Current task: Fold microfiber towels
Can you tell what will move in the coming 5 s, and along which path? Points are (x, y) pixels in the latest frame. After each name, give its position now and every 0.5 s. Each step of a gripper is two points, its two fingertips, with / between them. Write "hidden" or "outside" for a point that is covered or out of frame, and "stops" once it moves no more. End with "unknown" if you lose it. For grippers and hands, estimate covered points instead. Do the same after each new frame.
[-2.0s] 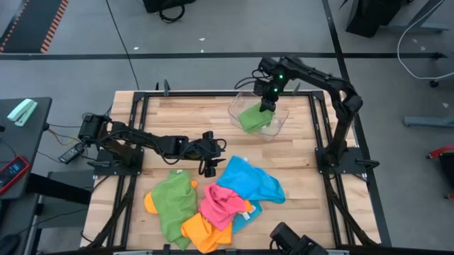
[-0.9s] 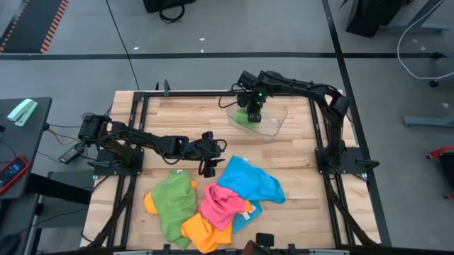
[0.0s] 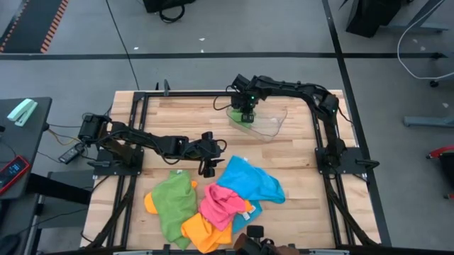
robot's left gripper: (224, 152)/(224, 160) (223, 152)/(224, 160) (223, 152)/(224, 160) (223, 152)/(223, 160) (222, 153)/(223, 161) (222, 154)/(223, 161) (222, 154)/(223, 162) (222, 154)/(223, 162) (222, 160)/(221, 168) (216, 183)/(214, 191) (221, 190)/(218, 201)
robot's right gripper: (242, 112)/(242, 111) (240, 111)/(240, 109) (239, 105)/(240, 97) (242, 101)/(244, 93) (239, 117)/(240, 109) (240, 119)/(242, 111) (239, 114)/(242, 107) (238, 108)/(241, 100) (238, 111)/(240, 103) (229, 133)/(230, 123) (225, 149)/(225, 140)

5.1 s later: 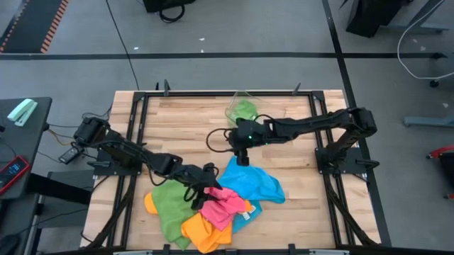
pink towel: (224, 199) (225, 200) (225, 200) (226, 195) (226, 187) (225, 184) (224, 178) (224, 172) (224, 168) stops
robot's left gripper: (223, 190)/(220, 201) (227, 190)/(225, 201) (229, 194)/(227, 199) (227, 175)/(227, 176) (224, 161)/(224, 162) (223, 155)/(223, 156) (218, 141)/(218, 142) (214, 131)/(215, 132) (214, 130)/(215, 132) (214, 133)/(215, 135) (214, 135)/(215, 136)
robot's right gripper: (227, 151)/(227, 141) (235, 149)/(236, 139) (242, 148)/(243, 139) (242, 160)/(242, 150) (236, 174)/(235, 164) (235, 171)/(234, 161) (234, 171)/(234, 161) (234, 167)/(236, 157) (236, 166)/(238, 156) (238, 155)/(241, 146) (236, 149)/(237, 141)

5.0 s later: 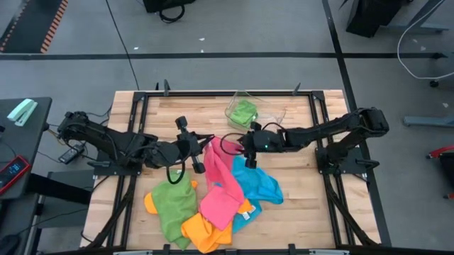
pink towel: (223, 166) (222, 166) (221, 168) (221, 168) (221, 166) (222, 162) (227, 173) (232, 184) (235, 192) (231, 182) (229, 162)
robot's left gripper: (214, 135)/(215, 136) (214, 135)/(215, 136) (214, 137)/(215, 138) (215, 137)/(215, 138) (208, 139)/(209, 140) (203, 138)/(203, 139) (197, 135)/(197, 137) (205, 164)/(205, 165) (206, 178)/(206, 179) (212, 160)/(212, 160) (208, 133)/(208, 134)
robot's right gripper: (236, 149)/(237, 141) (237, 150)/(237, 148) (237, 153)/(237, 150) (237, 154)/(237, 152) (241, 148)/(241, 148) (248, 145)/(248, 145) (257, 142)/(257, 142) (266, 170)/(266, 169) (275, 185)/(275, 185) (263, 158)/(263, 158) (261, 137)/(261, 137)

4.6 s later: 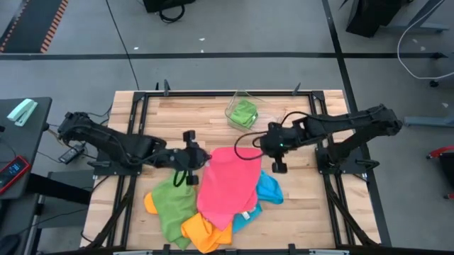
pink towel: (230, 181) (229, 158) (228, 143) (227, 146) (226, 150) (226, 149) (226, 145) (226, 147) (226, 151) stops
robot's left gripper: (212, 154)/(212, 155) (209, 128)/(209, 129) (208, 117)/(208, 118) (208, 129)/(208, 129) (206, 133)/(206, 134) (209, 124)/(209, 125) (209, 119)/(209, 119) (212, 129)/(212, 129) (212, 147)/(212, 148) (204, 158)/(204, 158) (200, 154)/(200, 155)
robot's right gripper: (263, 153)/(263, 152) (259, 134)/(259, 134) (259, 119)/(259, 118) (252, 138)/(252, 137) (253, 141)/(253, 140) (253, 140)/(253, 140) (254, 135)/(254, 134) (252, 140)/(251, 139) (253, 157)/(253, 157) (252, 166)/(251, 165) (252, 166)/(252, 165)

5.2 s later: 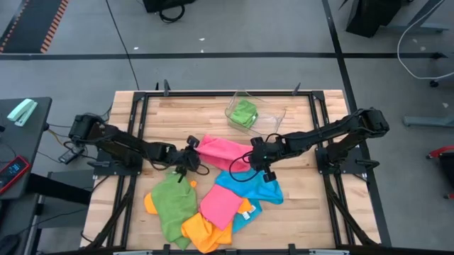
pink towel: (224, 153) (224, 153) (224, 153) (224, 153) (224, 153) (224, 153) (225, 154) (226, 158) (224, 163) stops
robot's left gripper: (200, 154)/(199, 156) (198, 153)/(197, 160) (196, 152)/(197, 160) (198, 152)/(199, 159) (199, 152)/(199, 157) (199, 153)/(199, 155) (199, 152)/(199, 153) (204, 157)/(204, 157) (203, 170)/(203, 170) stops
robot's right gripper: (251, 165)/(251, 165) (250, 165)/(250, 165) (250, 165)/(250, 165) (248, 166)/(248, 165) (250, 174)/(249, 172) (247, 174)/(245, 166) (246, 170)/(245, 162) (250, 165)/(249, 157) (252, 169)/(251, 161) (240, 183)/(239, 175) (240, 183)/(239, 176)

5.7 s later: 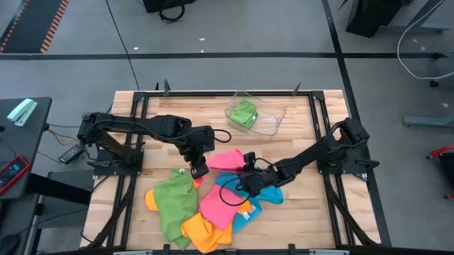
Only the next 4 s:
pink towel: (223, 163) (223, 169) (222, 178) (226, 181) stops
robot's left gripper: (204, 168)/(204, 168) (201, 165)/(202, 166) (202, 164)/(202, 165) (208, 180)/(208, 181) (209, 194)/(209, 195) (211, 200)/(211, 201) (211, 201)/(211, 203) (212, 199)/(213, 209) (210, 198)/(211, 205)
robot's right gripper: (238, 174)/(237, 170) (243, 176)/(243, 175) (250, 176)/(250, 176) (253, 186)/(253, 185) (253, 185)/(251, 179) (251, 185)/(249, 178) stops

